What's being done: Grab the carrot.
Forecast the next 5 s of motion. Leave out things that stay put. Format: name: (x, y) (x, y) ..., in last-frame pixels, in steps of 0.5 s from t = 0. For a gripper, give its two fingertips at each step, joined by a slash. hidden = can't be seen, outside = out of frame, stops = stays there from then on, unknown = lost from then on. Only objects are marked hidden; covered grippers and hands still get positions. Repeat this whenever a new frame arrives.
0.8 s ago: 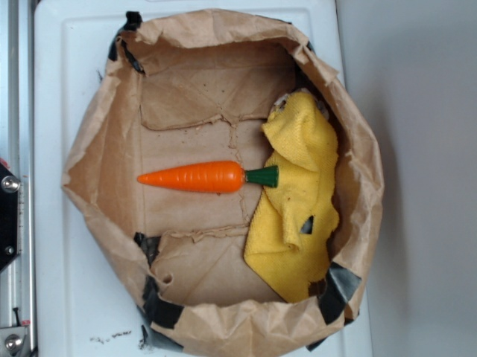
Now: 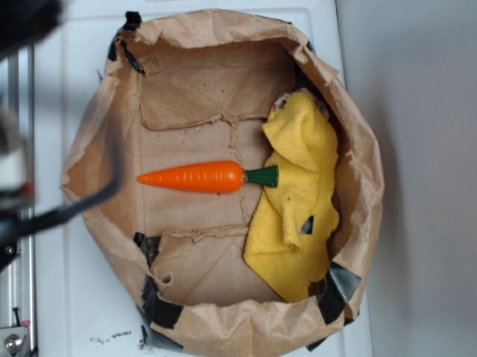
black robot gripper: outside outside (114, 51)/(96, 134) (148, 76)/(133, 163) (182, 101)/(171, 191) (265, 108)/(257, 194) (283, 108)/(276, 192) (226, 120)/(217, 194) (212, 127)/(204, 195) (221, 131)/(214, 195) (233, 137)/(225, 199)

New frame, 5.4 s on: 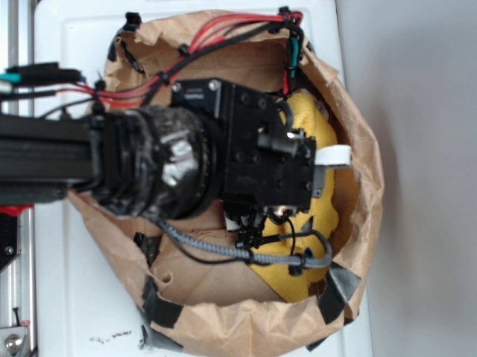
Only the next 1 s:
black robot gripper: (240, 143)/(233, 202) (239, 154)/(234, 198) (236, 161)/(232, 193)

